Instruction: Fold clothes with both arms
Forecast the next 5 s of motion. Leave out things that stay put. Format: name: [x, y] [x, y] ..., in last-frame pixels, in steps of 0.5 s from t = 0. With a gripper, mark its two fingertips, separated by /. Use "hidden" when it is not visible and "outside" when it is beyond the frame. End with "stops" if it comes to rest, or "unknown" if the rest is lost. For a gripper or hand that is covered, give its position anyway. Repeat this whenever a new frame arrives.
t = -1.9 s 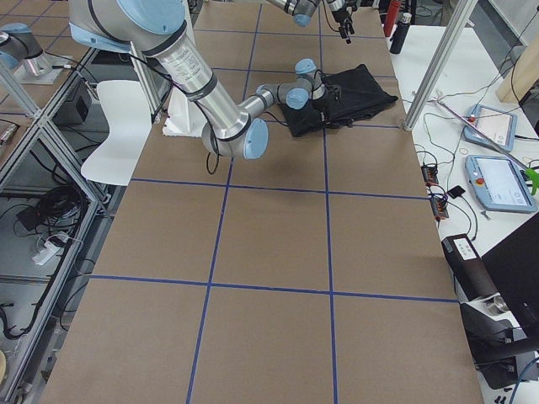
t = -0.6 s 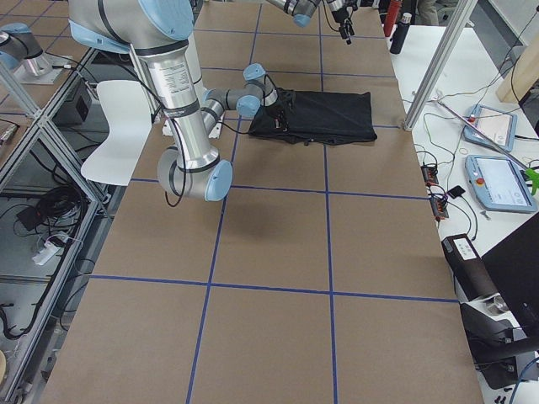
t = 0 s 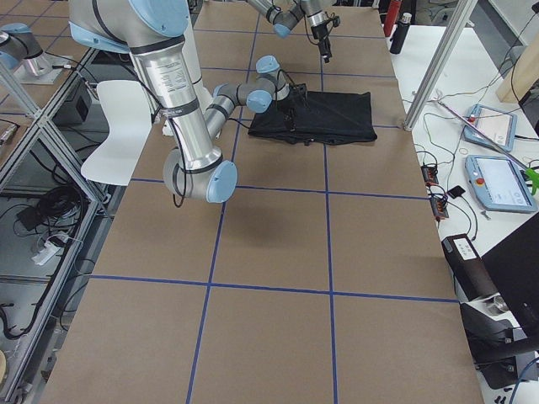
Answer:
robot's left gripper: [329, 59]/[326, 64] [288, 73]/[285, 77] [264, 85]/[263, 91] [263, 90]/[262, 94] [264, 89]/[263, 93] stops
robot's right gripper: [295, 119]/[295, 132] [295, 115]/[295, 130] [294, 115]/[294, 130] [294, 115]/[294, 130] [293, 115]/[293, 130] [291, 115]/[291, 130] [280, 117]/[277, 132] [273, 121]/[269, 134] [275, 127]/[272, 138] stops

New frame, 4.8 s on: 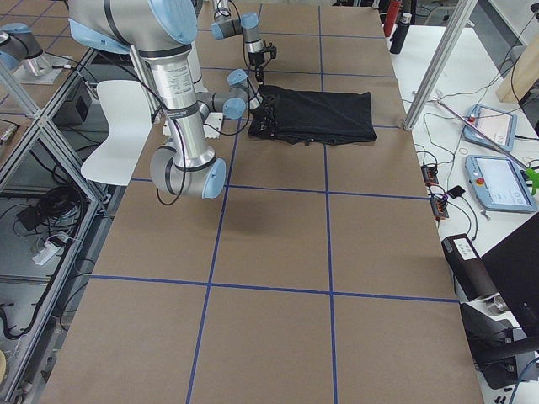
black garment: [313, 116] [313, 116] [313, 116] [313, 116] [313, 116] [310, 115] [305, 113] [298, 112] [309, 116] [318, 120] [323, 121]
robot's left gripper: [263, 89]/[263, 89] [263, 89]/[263, 89] [263, 89]/[263, 89] [263, 89]/[263, 89] [263, 88]/[263, 88] [262, 87]/[262, 87] [257, 74]/[257, 74] [255, 64]/[255, 64] [291, 70]/[291, 70] [324, 73]/[324, 74] [346, 86]/[346, 87]
robot's right gripper: [278, 130]/[275, 138] [278, 131]/[276, 134] [277, 132]/[277, 135] [278, 131]/[276, 138] [278, 134]/[277, 137] [278, 132]/[278, 133] [269, 123]/[268, 123] [269, 113]/[268, 113] [299, 120]/[299, 120] [322, 126]/[322, 126] [340, 130]/[340, 131]

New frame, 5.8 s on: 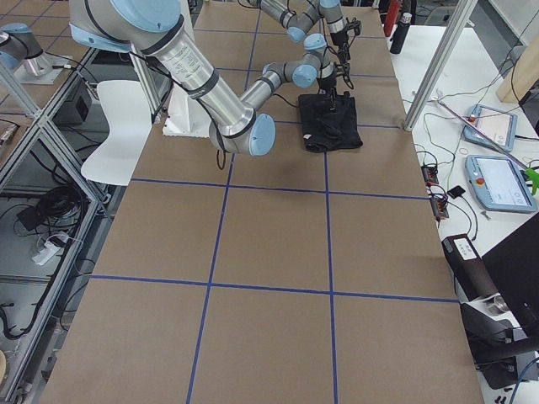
black garment: [329, 122] [329, 121] [329, 121] [331, 122] [334, 124] [337, 127] stops
robot's left gripper: [348, 61]/[346, 70] [347, 59]/[345, 68] [347, 58]/[345, 67] [346, 56]/[343, 65] [345, 54]/[343, 63] [341, 48]/[338, 57] [323, 26]/[318, 36] outside/[312, 4] outside outside outside
robot's right gripper: [335, 98]/[334, 112] [318, 109]/[317, 116] [328, 117]/[327, 124] [358, 125]/[357, 132] [377, 108]/[376, 116] [374, 104]/[373, 116] [351, 121]/[353, 135] [322, 170]/[329, 187] [282, 233]/[290, 257] [260, 259]/[262, 288] [268, 255]/[269, 285]

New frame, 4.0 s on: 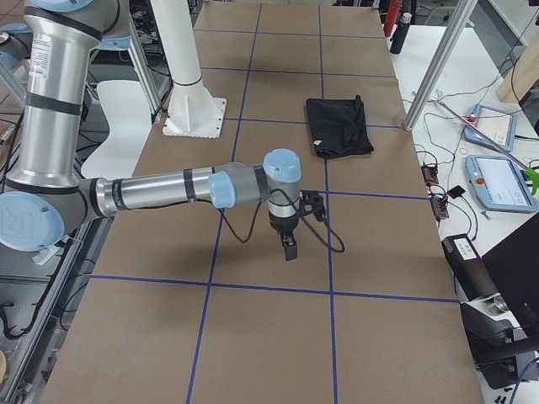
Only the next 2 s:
robot's right gripper: [282, 232]/[290, 257] [260, 259]/[262, 288] [268, 255]/[269, 285] stops

